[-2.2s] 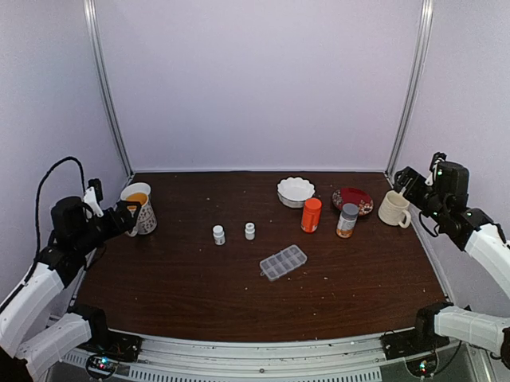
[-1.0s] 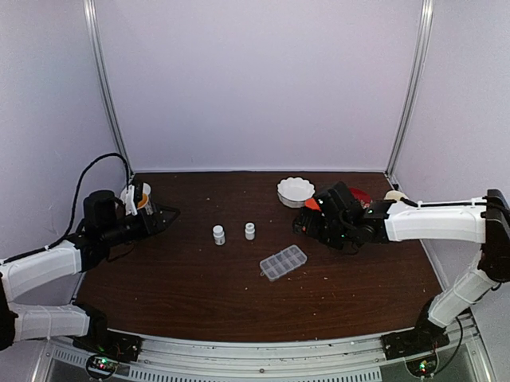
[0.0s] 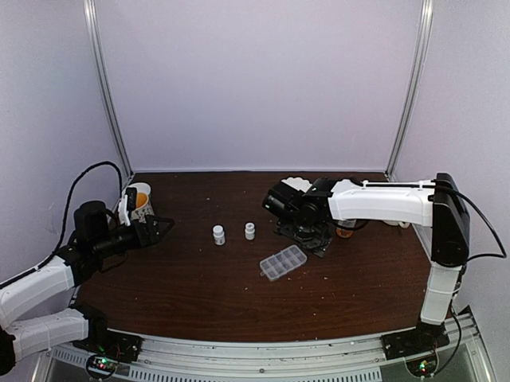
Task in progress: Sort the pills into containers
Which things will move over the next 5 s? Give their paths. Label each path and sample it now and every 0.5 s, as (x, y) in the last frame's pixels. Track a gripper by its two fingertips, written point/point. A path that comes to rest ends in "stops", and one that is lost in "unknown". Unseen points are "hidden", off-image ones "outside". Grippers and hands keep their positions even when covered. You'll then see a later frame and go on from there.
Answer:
clear plastic pill organizer: (283, 263) (283, 263) (281, 263) (276, 265) (266, 268) (257, 270) (256, 270) (256, 270) (256, 270) (252, 263) (243, 249)
robot's left gripper: (158, 227)/(173, 222) (159, 228)/(174, 222) (158, 228)/(174, 223) (158, 228)/(173, 223) (159, 231)/(174, 225) (172, 244)/(187, 239) (179, 246)/(195, 242) (178, 244)/(194, 241) (177, 245)/(193, 242) (184, 245)/(198, 242) (206, 240)/(217, 238)
robot's right gripper: (287, 231)/(317, 248) (285, 246)/(314, 260) (283, 248)/(307, 260) (280, 248)/(302, 258) (261, 248)/(284, 254) (242, 251)/(269, 252) (235, 244)/(267, 244) (243, 250)/(274, 249) (247, 258)/(269, 257) (248, 249)/(270, 250) (233, 228)/(253, 232)

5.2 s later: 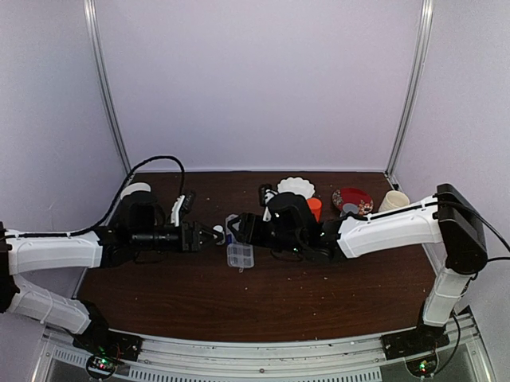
clear plastic pill organizer: (239, 242) (239, 242) (239, 243) (240, 240) (240, 236) (249, 239) (258, 247) (254, 242) (249, 235) (247, 235) (244, 238)
robot's left gripper: (213, 239)/(222, 237) (224, 241)/(230, 240) (226, 242)/(230, 241) (228, 232)/(229, 231) (225, 234)/(226, 234) (226, 228)/(227, 226) (223, 211)/(223, 208) (221, 234)/(229, 229) (229, 244)/(239, 241) (231, 243)/(238, 241) (232, 240)/(239, 238)
robot's right gripper: (230, 225)/(249, 229) (228, 226)/(247, 230) (228, 227)/(247, 230) (230, 218)/(249, 222) (230, 218)/(250, 222) (231, 213)/(253, 218) (250, 234)/(272, 236) (241, 222)/(263, 226) (239, 217)/(260, 222) (236, 216)/(257, 221) (233, 221)/(254, 224)

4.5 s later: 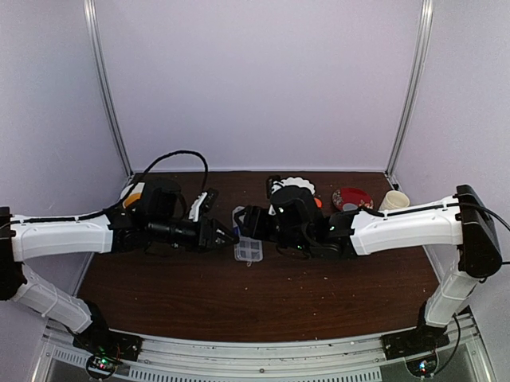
clear plastic pill organizer: (247, 235) (244, 237) (243, 238) (241, 241) (249, 249) (265, 261) (274, 277) (277, 285) (278, 284) (271, 273) (265, 268)
robot's left gripper: (231, 243)/(238, 241) (232, 240)/(239, 238) (232, 240)/(236, 239) (227, 241)/(232, 240) (218, 240)/(233, 241) (214, 241)/(232, 241) (212, 240)/(230, 241) (212, 240)/(230, 242) (213, 241)/(231, 243) (226, 251)/(238, 250) (244, 262)/(253, 259)
robot's right gripper: (236, 216)/(257, 221) (234, 220)/(255, 224) (232, 221)/(253, 224) (230, 222)/(254, 224) (233, 222)/(258, 224) (254, 240)/(277, 239) (258, 273)/(286, 268) (261, 278)/(290, 271) (262, 275)/(285, 271) (257, 259)/(279, 260) (252, 253)/(273, 257)

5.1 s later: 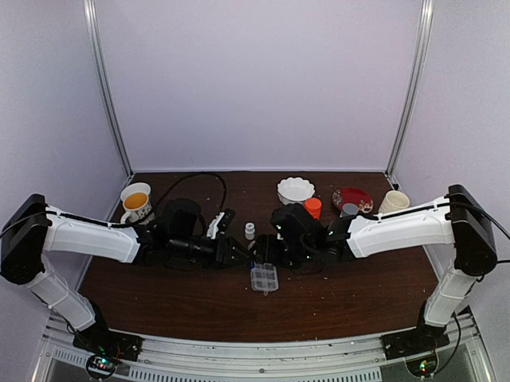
clear plastic pill organizer: (263, 267) (263, 265) (262, 263) (261, 261) (261, 262) (264, 266) (274, 276) (276, 281) (259, 275) (258, 273) (257, 267)
robot's left gripper: (246, 261)/(253, 258) (245, 263)/(253, 260) (238, 259)/(239, 259) (241, 261)/(242, 261) (247, 260)/(247, 260) (247, 260)/(247, 260) (238, 265)/(238, 264) (238, 264)/(240, 263) (239, 255)/(245, 253) (239, 254)/(243, 253) (240, 247)/(243, 245)
robot's right gripper: (251, 252)/(272, 257) (252, 250)/(273, 255) (253, 248)/(273, 254) (251, 245)/(271, 251) (249, 246)/(269, 252) (251, 248)/(271, 253) (263, 269)/(285, 269) (267, 272)/(289, 272) (246, 262)/(264, 263) (244, 260)/(261, 262) (244, 253)/(258, 257)

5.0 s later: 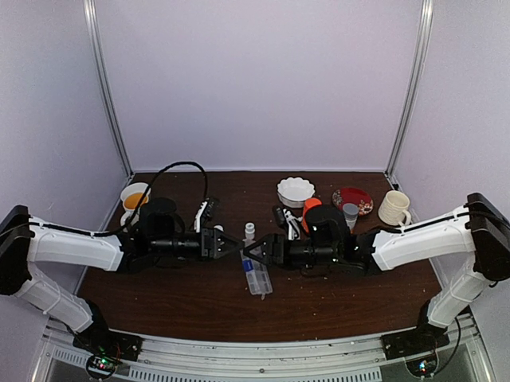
clear plastic pill organizer: (257, 267) (257, 267) (254, 267) (255, 271) (256, 274) (257, 277) (254, 278) (250, 283) (258, 284) stops
robot's left gripper: (240, 247)/(243, 245) (240, 246)/(243, 245) (241, 247)/(243, 245) (237, 255)/(240, 254) (229, 265)/(236, 264) (238, 263)/(246, 261) (243, 263)/(246, 262) (236, 269)/(240, 268) (236, 268)/(240, 268) (234, 271)/(240, 270) (224, 275)/(233, 275)
robot's right gripper: (244, 253)/(258, 257) (247, 251)/(260, 256) (247, 249)/(260, 255) (250, 255)/(265, 260) (250, 258)/(266, 263) (250, 261)/(267, 265) (250, 262)/(268, 266) (264, 265)/(284, 267) (284, 273)/(301, 273) (281, 270)/(295, 269) (282, 272)/(294, 271)

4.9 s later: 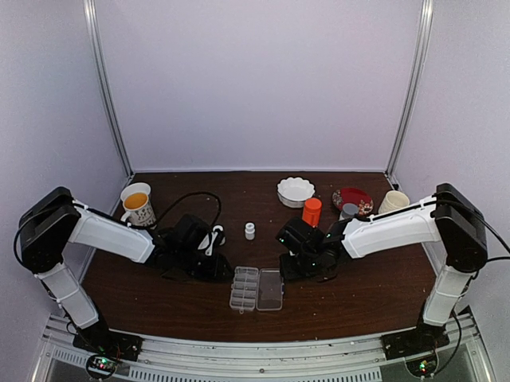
robot's left gripper: (224, 275)/(233, 275) (224, 275)/(232, 275) (220, 262)/(229, 262) (226, 257)/(237, 258) (238, 258)/(240, 258) (238, 276)/(238, 276) (240, 282)/(240, 282) (243, 283)/(244, 283) (234, 281)/(234, 281) (239, 281)/(239, 281) (241, 263)/(242, 263)
robot's right gripper: (282, 272)/(294, 270) (281, 274)/(294, 272) (277, 260)/(291, 258) (271, 258)/(285, 254) (273, 262)/(273, 262) (270, 282)/(270, 282) (272, 290)/(272, 290) (270, 289)/(270, 289) (263, 290)/(263, 290) (265, 289)/(265, 289) (279, 284)/(280, 284)

